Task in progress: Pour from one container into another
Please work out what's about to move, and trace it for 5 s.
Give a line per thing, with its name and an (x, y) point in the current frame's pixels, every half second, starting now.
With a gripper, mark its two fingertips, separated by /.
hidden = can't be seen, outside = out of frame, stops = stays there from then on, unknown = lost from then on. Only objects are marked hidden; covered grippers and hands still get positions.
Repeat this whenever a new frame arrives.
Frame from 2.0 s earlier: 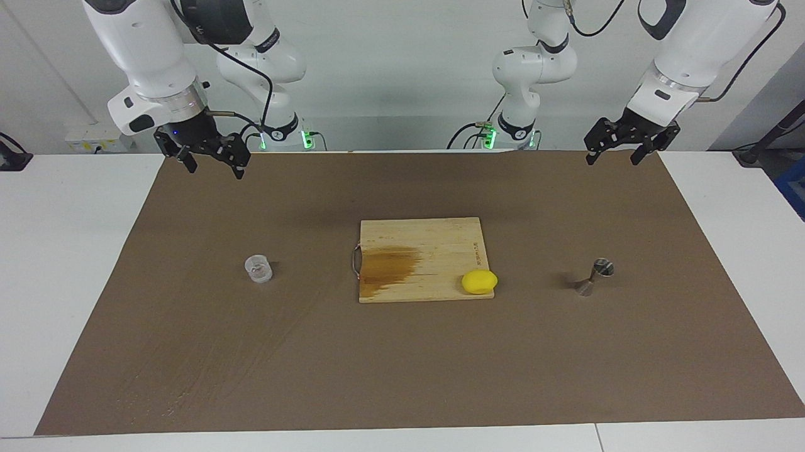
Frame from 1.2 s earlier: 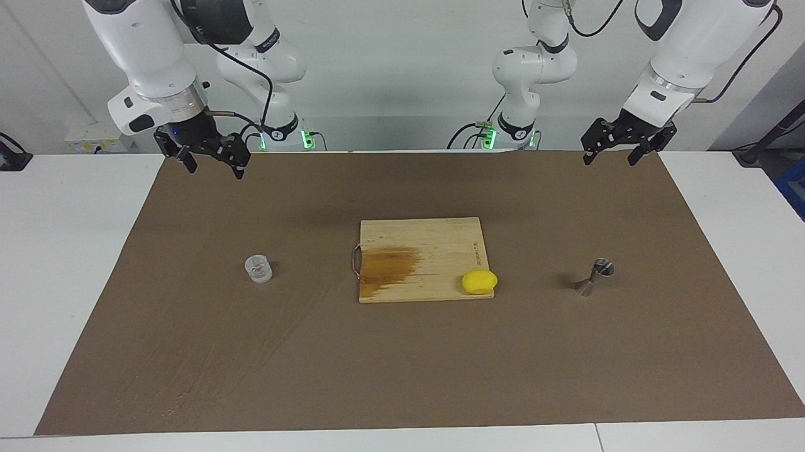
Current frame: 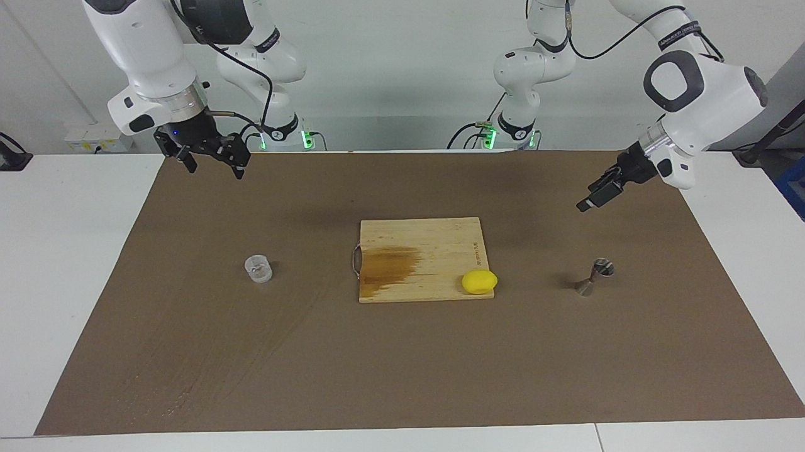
metal jigger: (595, 277) (595, 277) (595, 277) (595, 277) (595, 277) (595, 277) (595, 277) (595, 277) (595, 277) (595, 280) (566, 280)
robot's left gripper: (582, 209)/(590, 192) (606, 240)/(581, 216) (627, 249)/(591, 228) (618, 257)/(585, 238) (617, 265)/(583, 245) (615, 272)/(583, 253) (618, 274)/(586, 255) (618, 277)/(587, 259) (618, 279)/(589, 263) (613, 280)/(594, 269) (583, 280)/(565, 266)

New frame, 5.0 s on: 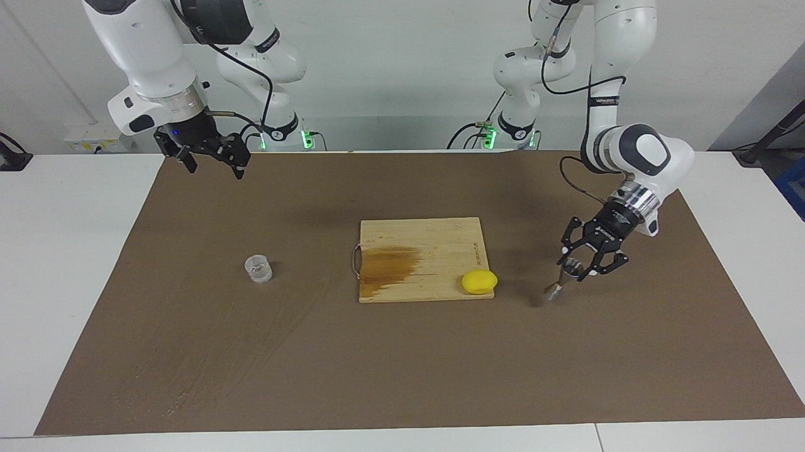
metal jigger: (563, 280) (461, 261) (409, 248) (387, 252) (380, 259) stops
small clear glass: (258, 269) (258, 269) (258, 269) (258, 269) (258, 269) (258, 269) (258, 269) (258, 269) (260, 267) (264, 264) (301, 261)
robot's left gripper: (577, 280)/(559, 265) (476, 259)/(462, 241) (402, 241)/(391, 225) (388, 254)/(377, 238) (380, 260)/(370, 244) (389, 263)/(369, 233) (432, 265)/(407, 238) (516, 281)/(497, 265) (537, 272)/(547, 250) (562, 242)/(588, 224) (597, 205)/(635, 199)
robot's right gripper: (196, 169)/(239, 175) (191, 169)/(235, 175) (182, 177)/(219, 190) (220, 205)/(231, 233) (230, 235)/(231, 266) (234, 244)/(231, 276) (246, 257)/(243, 287) (260, 257)/(259, 286) (263, 261)/(262, 283) (269, 261)/(267, 278) (303, 260)/(301, 278)

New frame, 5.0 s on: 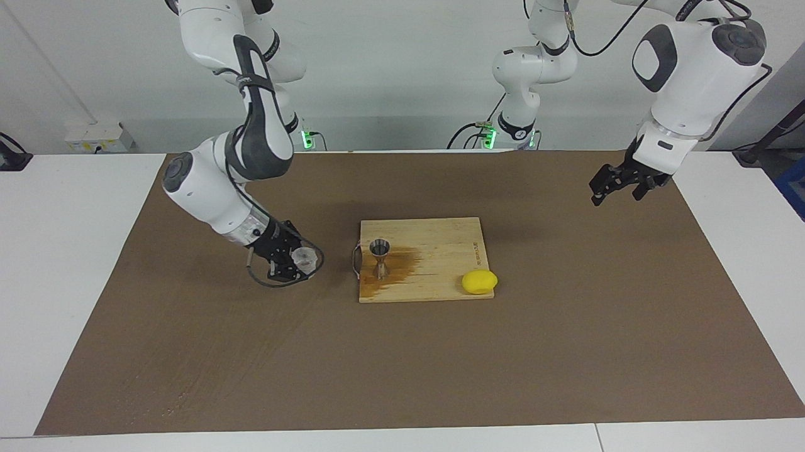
small clear glass: (304, 261) (347, 256) (358, 251) (357, 251) (359, 249) (360, 246) (357, 245) (359, 244) (359, 243) (356, 246) (339, 255)
robot's left gripper: (597, 202)/(635, 197) (595, 174)/(635, 169) (600, 156)/(641, 152) (593, 161)/(633, 157) stops
robot's right gripper: (307, 260)/(305, 277) (342, 257)/(341, 275) (352, 252)/(357, 267) (353, 249)/(361, 264) (352, 250)/(362, 264) (353, 249)/(364, 262) (349, 247)/(362, 260) (348, 246)/(362, 258) (354, 244)/(366, 256) (352, 245)/(361, 259) (338, 255)/(340, 271)

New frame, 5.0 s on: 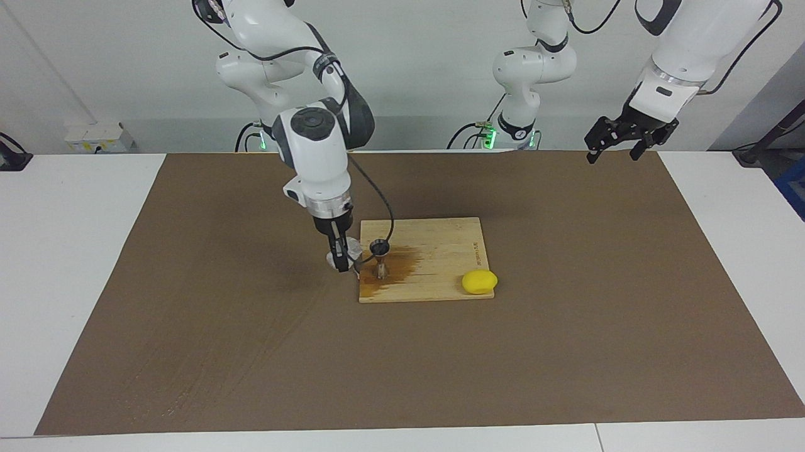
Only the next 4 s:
small clear glass: (343, 254) (286, 269) (255, 274) stops
robot's right gripper: (341, 253)/(343, 269) (282, 268)/(281, 285) (261, 272)/(258, 288) (256, 262)/(250, 293) (243, 247)/(248, 275) (252, 250)/(285, 260) (213, 218)/(253, 226) (173, 182)/(218, 189) (189, 173)/(233, 179)

